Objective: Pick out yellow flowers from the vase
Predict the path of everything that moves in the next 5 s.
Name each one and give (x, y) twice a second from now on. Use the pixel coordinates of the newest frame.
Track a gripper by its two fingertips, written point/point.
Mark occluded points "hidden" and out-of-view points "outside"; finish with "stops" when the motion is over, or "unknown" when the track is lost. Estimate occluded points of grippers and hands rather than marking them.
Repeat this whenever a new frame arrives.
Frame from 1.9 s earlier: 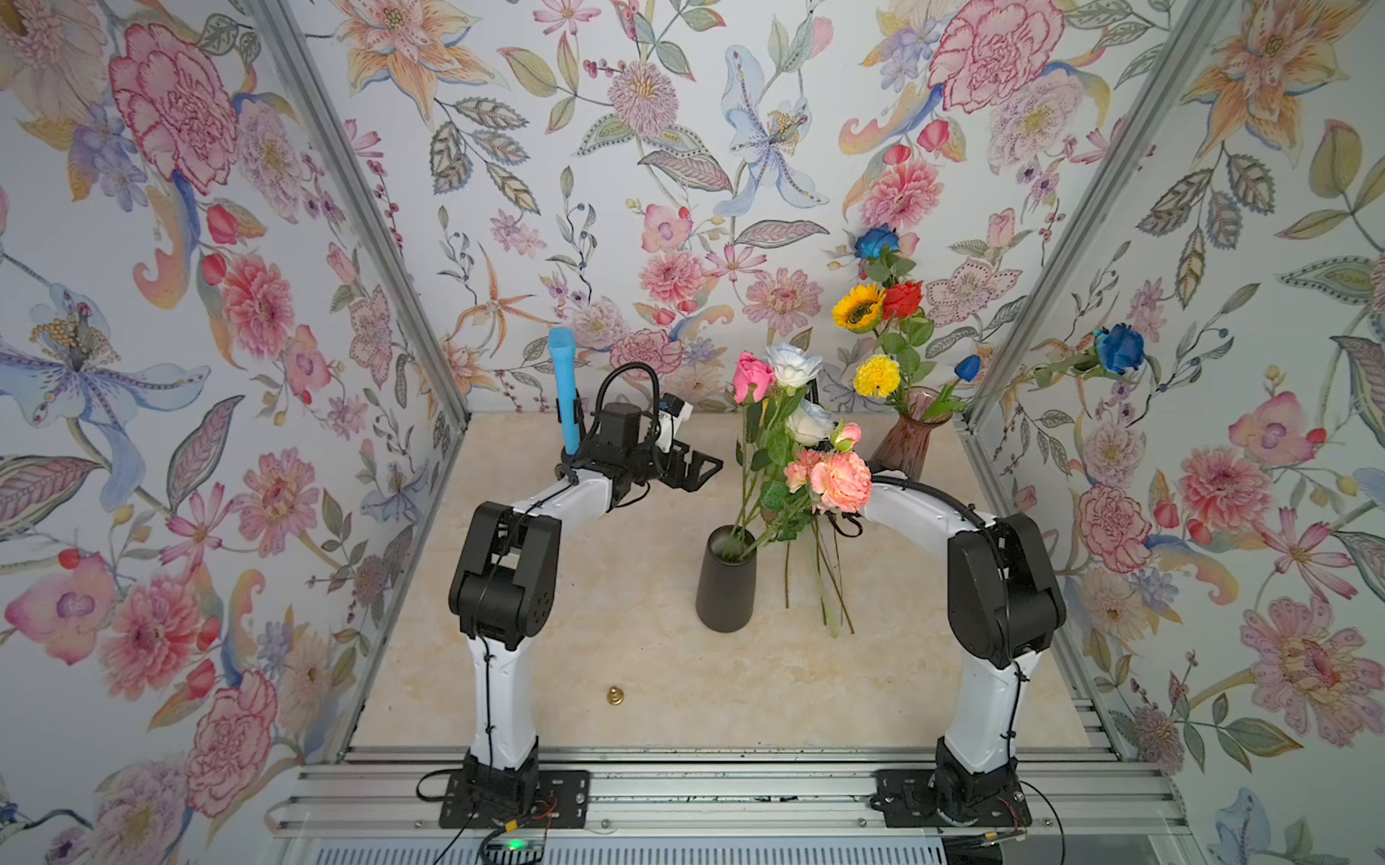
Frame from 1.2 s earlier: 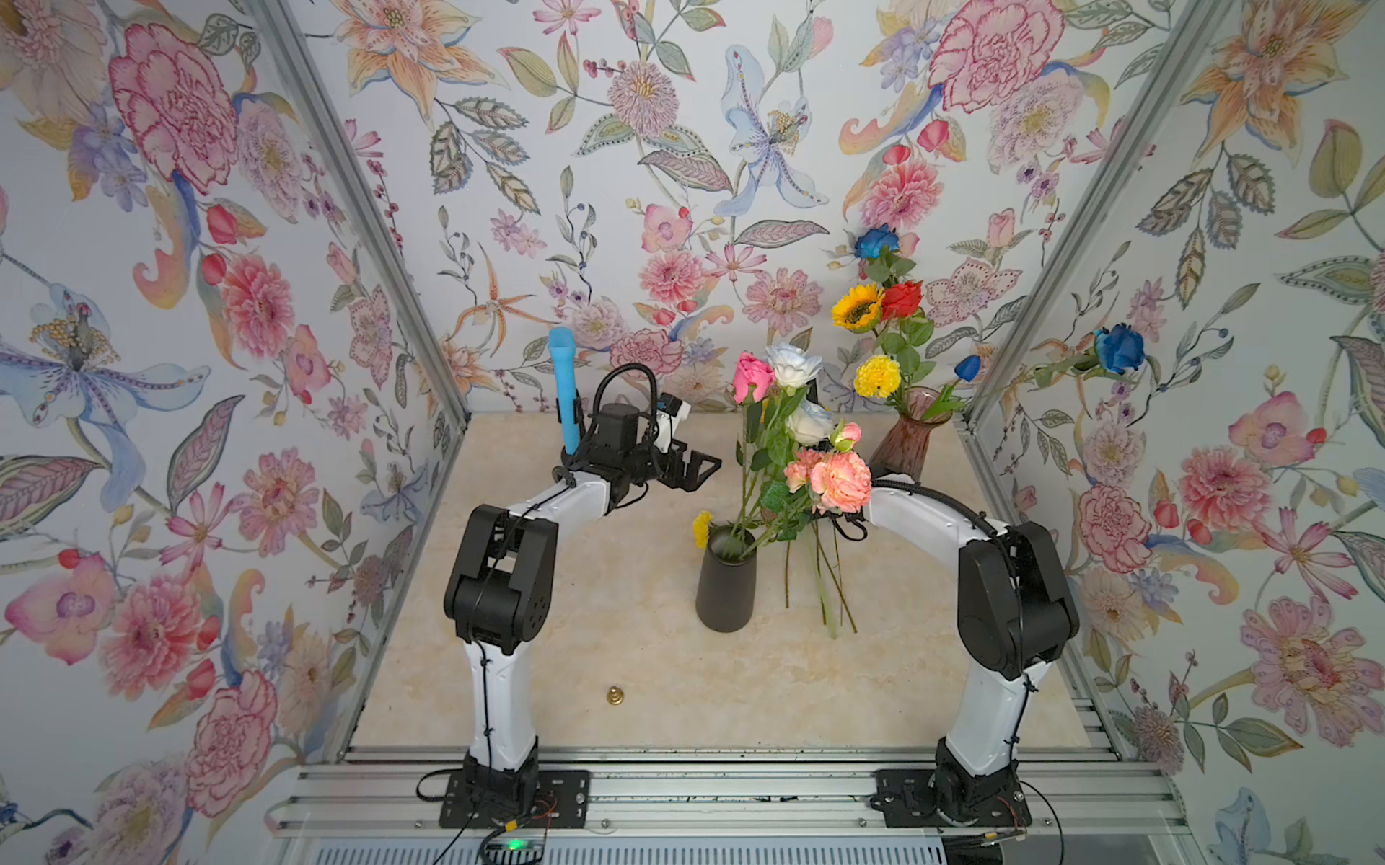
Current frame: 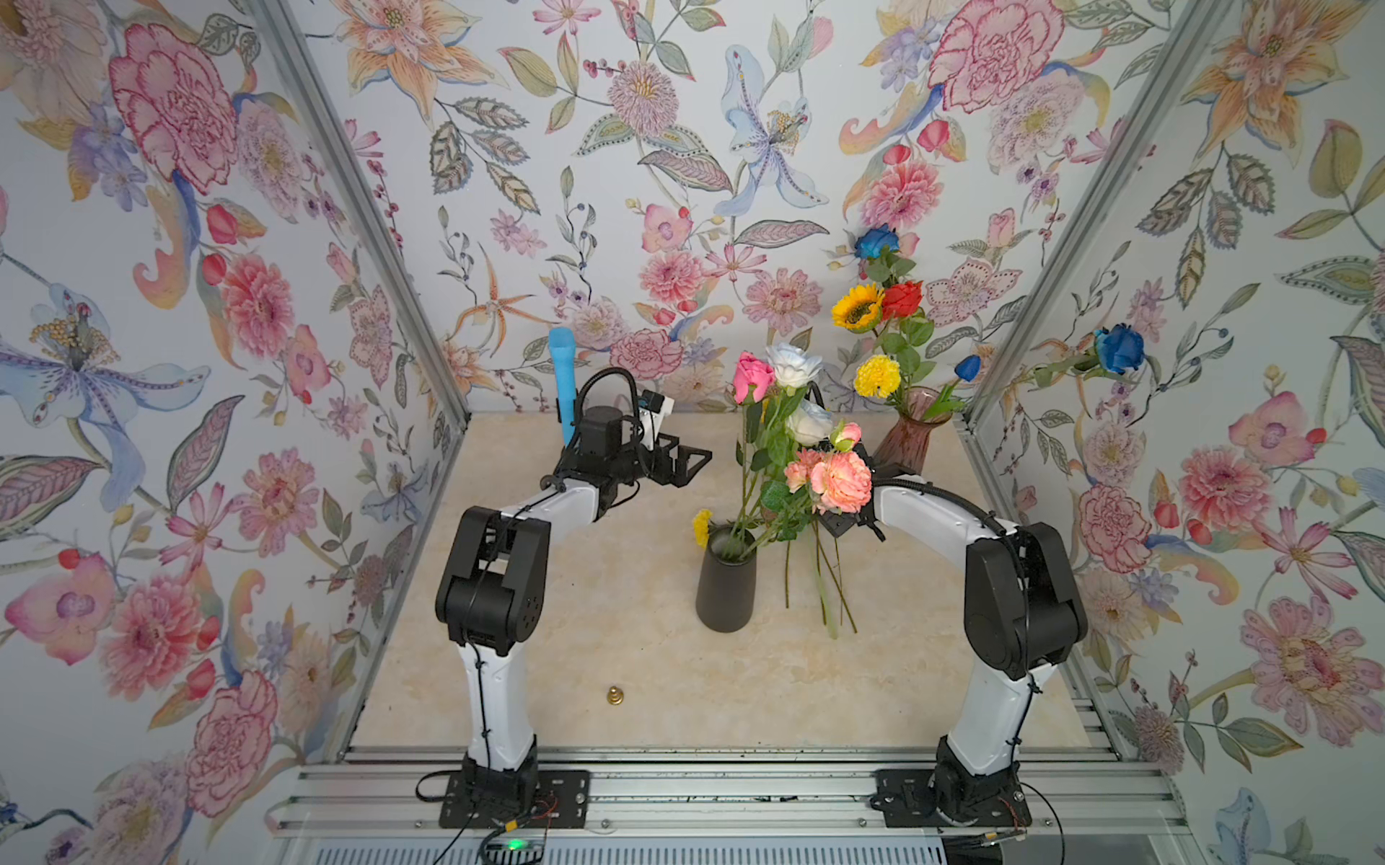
yellow carnation: (885, 396) (885, 396) (885, 396) (885, 396) (885, 396) (885, 396) (885, 396) (885, 396) (885, 396) (901, 385) (917, 374)
small yellow flower: (762, 523) (762, 521) (775, 480) hidden hidden (859, 521) stops
robot's right gripper: (830, 518)/(856, 496) (833, 517)/(847, 502) (839, 514)/(840, 513) (855, 514)/(856, 513) (844, 550)/(853, 548) (843, 525)/(884, 517) (892, 472)/(946, 473) (870, 417)/(915, 408) (888, 399)/(908, 395) (898, 396)/(900, 396) (917, 381)/(919, 381)

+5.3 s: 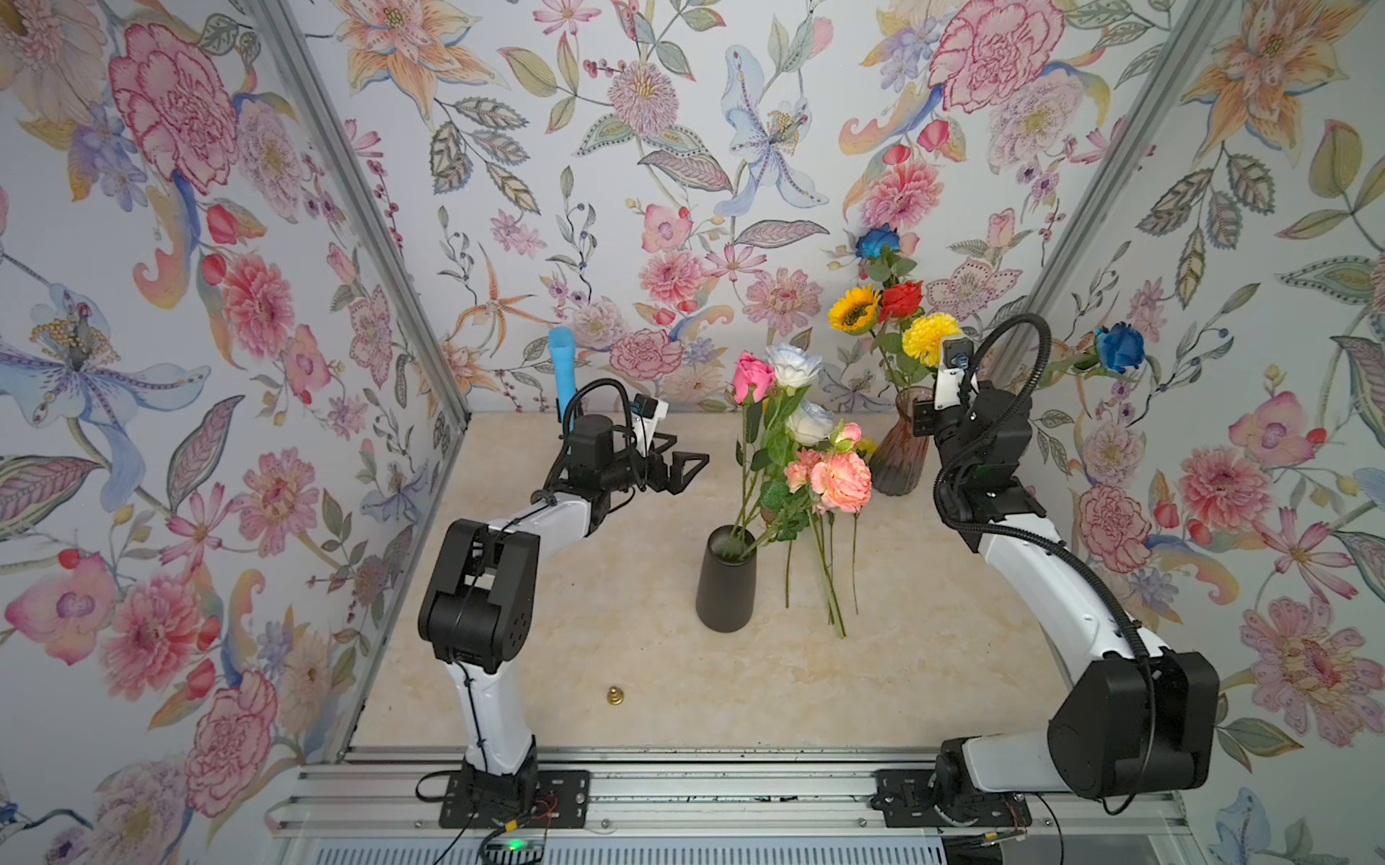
yellow carnation: (926, 368) (956, 346) (980, 329) (996, 318) (908, 398) (838, 501) (818, 531) (811, 534) stops
robot's left gripper: (676, 439)/(707, 457) (676, 436)/(707, 455) (676, 436)/(707, 455) (676, 436)/(707, 455) (676, 435)/(707, 454) (666, 434)/(700, 452) (650, 426)/(687, 443) stops
robot's right gripper: (940, 368)/(941, 368) (964, 348)/(966, 348) (979, 336)/(980, 336) (986, 342)/(988, 342) (919, 393)/(921, 393) (832, 469)/(833, 469) (806, 486)/(807, 486) (799, 489)/(809, 488) (803, 469)/(828, 464) (897, 460)/(941, 459) (887, 414)/(930, 409)

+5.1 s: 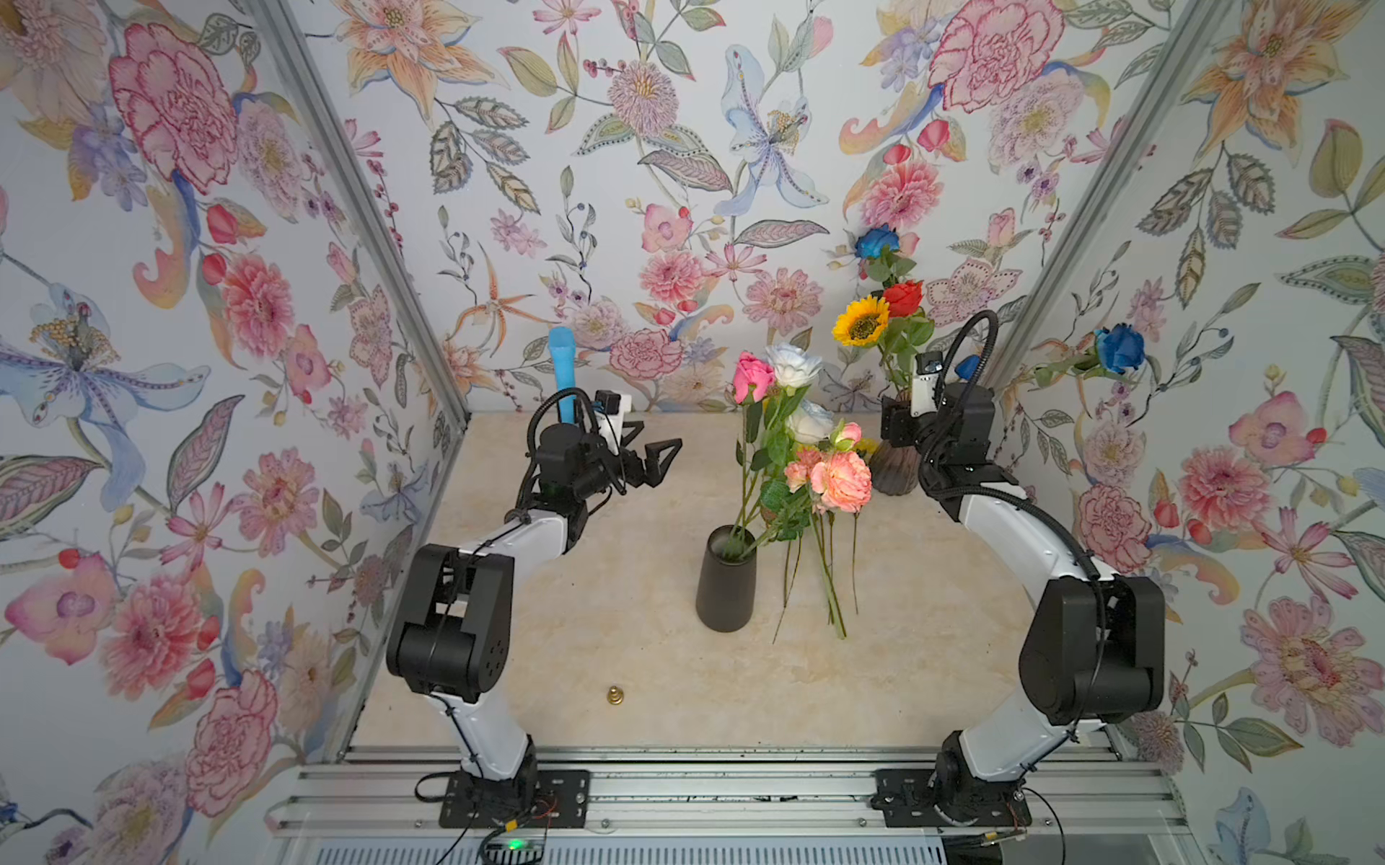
sunflower: (874, 350) (874, 350) (895, 340) (915, 325) (915, 326) (872, 369) (829, 411) (820, 528) (822, 538) (809, 543) (790, 545)
robot's left gripper: (643, 424)/(679, 442) (662, 424)/(689, 454) (678, 419)/(694, 449) (676, 421)/(700, 446) (676, 419)/(703, 445) (668, 408)/(699, 434) (648, 407)/(687, 429) (621, 407)/(666, 421) (608, 411)/(656, 424) (573, 433)/(628, 445) (511, 492)/(572, 498)
robot's right gripper: (883, 399)/(926, 394) (881, 379)/(910, 373) (904, 377)/(908, 376) (917, 363)/(920, 362) (952, 326)/(956, 325) (968, 264)/(973, 263) (834, 425)/(837, 424) (811, 485)/(813, 484) (802, 492)/(826, 488) (823, 464)/(877, 454) (880, 545)/(939, 544)

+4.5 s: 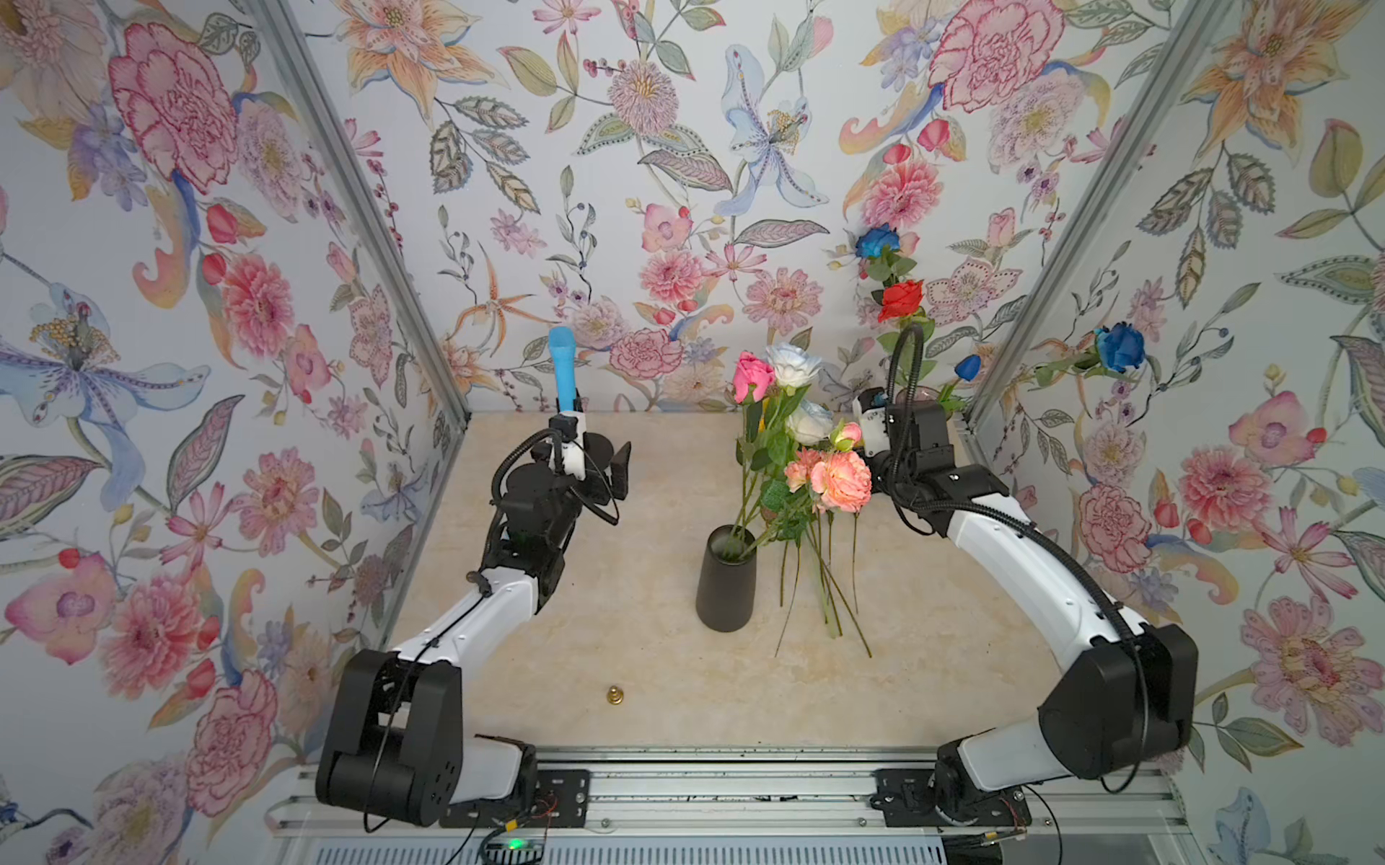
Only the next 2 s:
sunflower: (809, 543) (790, 545) (772, 548) (760, 553) (754, 558)
robot's left gripper: (573, 433)/(628, 445) (511, 492)/(572, 498) (498, 497)/(558, 502) (493, 539)/(553, 539) (493, 526)/(552, 524)
robot's right gripper: (823, 464)/(877, 454) (880, 545)/(939, 544) (886, 531)/(944, 533) stops

